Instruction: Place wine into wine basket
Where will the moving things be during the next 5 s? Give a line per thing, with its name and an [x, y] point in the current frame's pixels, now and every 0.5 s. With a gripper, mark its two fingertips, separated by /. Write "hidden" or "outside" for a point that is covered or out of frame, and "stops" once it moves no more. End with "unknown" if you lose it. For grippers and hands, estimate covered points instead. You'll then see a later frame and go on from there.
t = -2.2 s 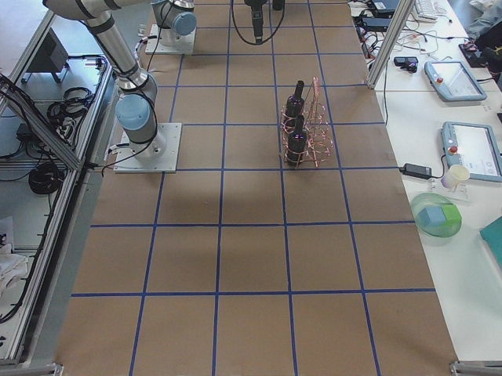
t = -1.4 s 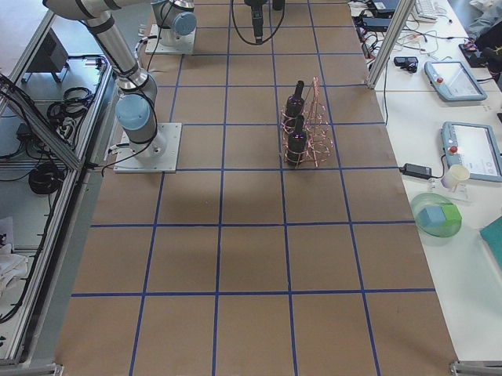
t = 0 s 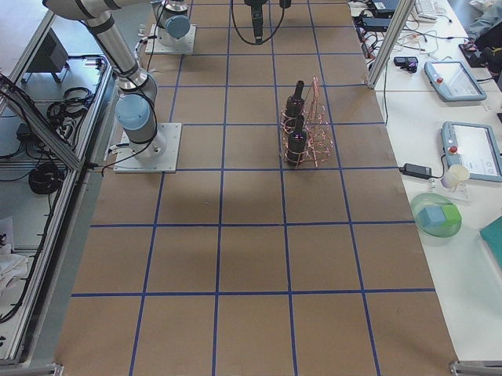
dark wine bottle: [285, 1] [279, 13] [273, 25] [266, 36] [258, 42] [250, 48] [246, 50] [244, 50] stops
robot's left gripper: outside outside outside [266, 14]/[267, 17] [253, 25]/[253, 29] [249, 27]/[250, 31] [248, 27]/[248, 31] [246, 28]/[247, 32] [246, 26]/[247, 33] [246, 14]/[247, 25] outside

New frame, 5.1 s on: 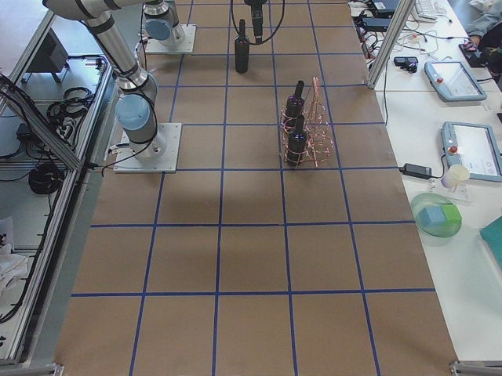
robot's right gripper: [259, 28]/[259, 44] [261, 22]/[259, 39] [264, 15]/[262, 30] [260, 11]/[258, 25] [248, 13]/[248, 25] [241, 19]/[242, 30] [239, 25]/[239, 34] [239, 29]/[239, 34] [239, 29]/[240, 33] [243, 26]/[243, 30] [246, 27]/[246, 32]

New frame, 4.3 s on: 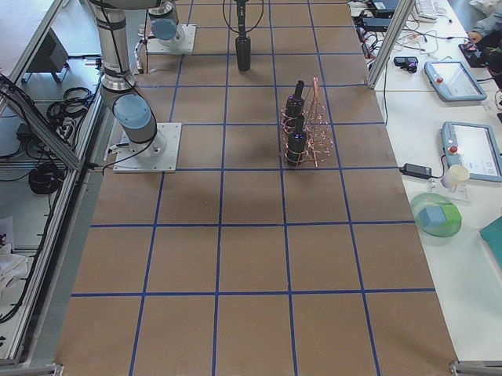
dark wine bottle: [243, 49] [247, 55] [251, 61] [256, 72] [263, 89] [277, 99] [295, 103] [298, 105] stops
robot's right gripper: [241, 27]/[241, 31] [245, 26]/[245, 30] [249, 32]/[250, 37] [254, 47]/[256, 52] [259, 66]/[262, 72] [280, 69]/[283, 75] [297, 77]/[300, 82] [302, 80]/[305, 86] stops

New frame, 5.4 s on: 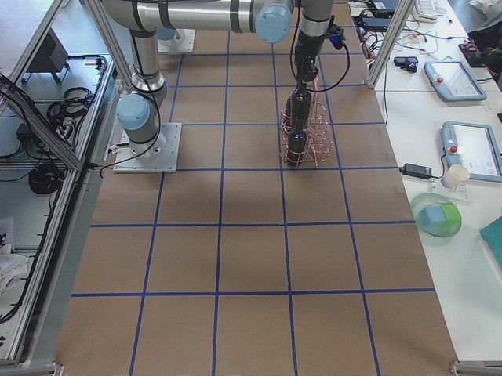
dark wine bottle: [300, 108] [299, 111] [297, 114] [297, 119] [297, 123] stops
robot's right gripper: [299, 81]/[302, 87] [296, 84]/[300, 90] [298, 90]/[301, 96] [297, 98]/[300, 104] [296, 102]/[299, 108] [295, 95]/[301, 108] [286, 73]/[295, 89] [264, 52]/[272, 68] [258, 45]/[263, 60] [260, 35]/[262, 50] [263, 31]/[265, 46]

